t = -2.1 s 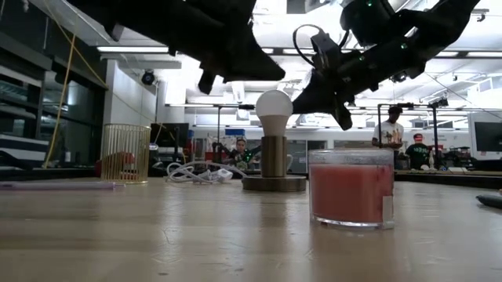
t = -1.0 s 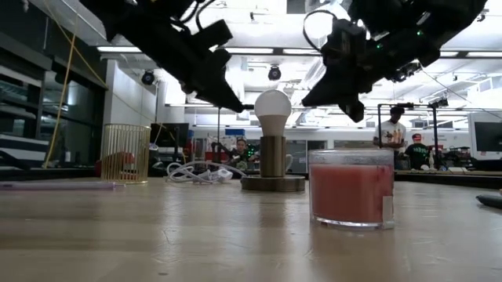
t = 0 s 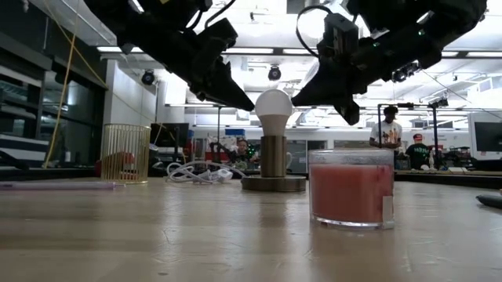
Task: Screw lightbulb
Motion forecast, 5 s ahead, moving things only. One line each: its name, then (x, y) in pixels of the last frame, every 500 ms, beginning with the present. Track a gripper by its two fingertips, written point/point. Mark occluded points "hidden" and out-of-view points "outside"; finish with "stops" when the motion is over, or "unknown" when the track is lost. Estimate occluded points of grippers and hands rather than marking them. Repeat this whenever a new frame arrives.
white light bulb: (274, 113) (273, 113) (272, 113) (270, 113) (272, 112) (275, 113) (277, 114) (283, 114) (288, 114) stops
brass lamp base: (274, 167) (273, 167) (272, 167) (270, 167) (272, 167) (275, 167) (277, 167) (283, 167) (287, 168) stops
robot's left gripper: (253, 108)/(253, 108) (253, 104)/(253, 104) (266, 96)/(266, 96) (260, 67)/(260, 67) (252, 113)/(252, 113) (255, 114)/(255, 114) (258, 109)/(258, 109) (273, 96)/(273, 96) (243, 82)/(243, 82) (260, 117)/(260, 117) (277, 119)/(277, 119)
robot's right gripper: (293, 103)/(293, 103) (291, 105)/(291, 105) (288, 106)/(288, 106) (288, 102)/(288, 102) (293, 98)/(293, 98) (294, 104)/(294, 104) (292, 108)/(292, 108) (288, 109)/(288, 109) (301, 93)/(301, 93) (312, 90)/(312, 90) (303, 105)/(303, 105)

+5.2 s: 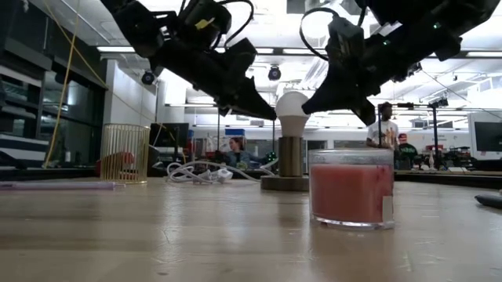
white light bulb: (293, 114) (295, 113) (284, 114) (283, 115) (283, 115) (284, 114) (283, 112) stops
brass lamp base: (291, 168) (292, 168) (285, 168) (283, 168) (283, 168) (283, 168) (278, 166) (271, 165) (278, 166) stops
robot's left gripper: (276, 117)/(276, 117) (279, 113)/(279, 113) (281, 94)/(281, 94) (257, 77)/(257, 77) (269, 112)/(269, 112) (273, 110)/(273, 110) (274, 106)/(274, 106) (264, 92)/(264, 92) (268, 90)/(268, 90) (256, 64)/(256, 64) (274, 111)/(274, 111)
robot's right gripper: (303, 110)/(303, 110) (306, 115)/(306, 115) (301, 115)/(301, 115) (302, 116)/(302, 116) (298, 105)/(298, 105) (297, 105)/(297, 105) (298, 106)/(298, 106) (296, 108)/(296, 108) (287, 95)/(287, 95) (299, 74)/(299, 74) (305, 77)/(305, 77)

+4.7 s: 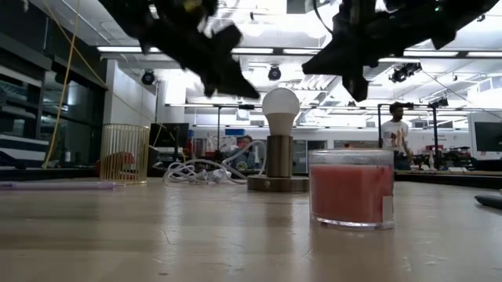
white light bulb: (281, 111) (281, 111) (281, 111) (281, 110) (284, 109) (288, 109) (289, 109) (289, 109) (291, 109) stops
brass lamp base: (279, 167) (279, 167) (280, 167) (280, 167) (284, 167) (288, 167) (289, 167) (289, 167) (290, 167) stops
robot's left gripper: (259, 96)/(259, 96) (276, 108)/(276, 108) (279, 106)/(279, 106) (273, 106)/(273, 106) (267, 105)/(267, 105) (276, 80)/(276, 80) (248, 56)/(248, 56) (277, 93)/(277, 93) (288, 107)/(288, 107) (286, 109)/(286, 109) (275, 111)/(275, 111)
robot's right gripper: (303, 69)/(303, 69) (297, 77)/(297, 77) (287, 93)/(287, 93) (292, 103)/(292, 103) (295, 105)/(295, 105) (294, 101)/(294, 101) (307, 59)/(307, 59) (329, 65)/(329, 65) (296, 89)/(296, 89) (286, 95)/(286, 95) (308, 96)/(308, 96)

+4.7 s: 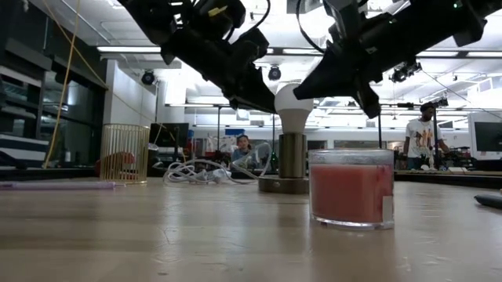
robot's left gripper: (283, 112)/(283, 112) (265, 98)/(265, 98) (237, 54)/(237, 54) (285, 86)/(285, 86) (303, 107)/(303, 107) (295, 116)/(295, 116) (260, 118)/(260, 118) (209, 80)/(209, 80) (245, 70)/(245, 70) (280, 114)/(280, 114) (288, 116)/(288, 116)
robot's right gripper: (295, 97)/(295, 97) (318, 99)/(318, 99) (319, 73)/(319, 73) (320, 81)/(320, 81) (294, 97)/(294, 97) (285, 103)/(285, 103) (290, 99)/(290, 99) (318, 100)/(318, 100) (330, 73)/(330, 73) (287, 85)/(287, 85) (280, 101)/(280, 101)

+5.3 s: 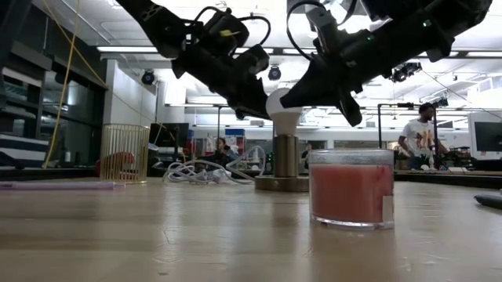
white light bulb: (285, 111) (302, 134) (329, 155) (395, 171) (380, 171) (372, 171) (387, 172) (386, 172) (375, 172) (380, 172) (389, 172)
brass lamp base: (285, 167) (278, 167) (271, 167) stops
robot's left gripper: (284, 119)/(284, 119) (249, 98)/(249, 98) (216, 44)/(216, 44) (200, 43)/(200, 43) (192, 19)/(192, 19) (149, 50)/(149, 50) (141, 79)/(141, 79) (140, 86)/(140, 86) stops
robot's right gripper: (283, 104)/(283, 104) (300, 104)/(300, 104) (320, 83)/(320, 83) (371, 85)/(371, 93) (416, 84)/(410, 101) (413, 72)/(413, 73) (387, 39)/(387, 39) (373, 37)/(373, 37) (372, 74)/(372, 74) (368, 116)/(368, 116) (393, 93)/(393, 93)

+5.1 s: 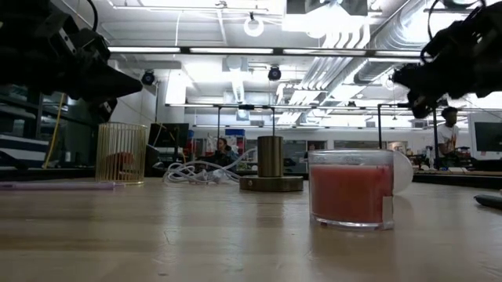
white light bulb: (388, 172) (377, 172) (376, 172) (383, 172) (388, 172) stops
robot's left gripper: (141, 87)/(141, 87) (141, 87)/(141, 87) (141, 87)/(141, 87) (127, 72)/(127, 72) (121, 61)/(121, 61) stops
robot's right gripper: (395, 80)/(395, 80) (398, 64)/(398, 64) stops

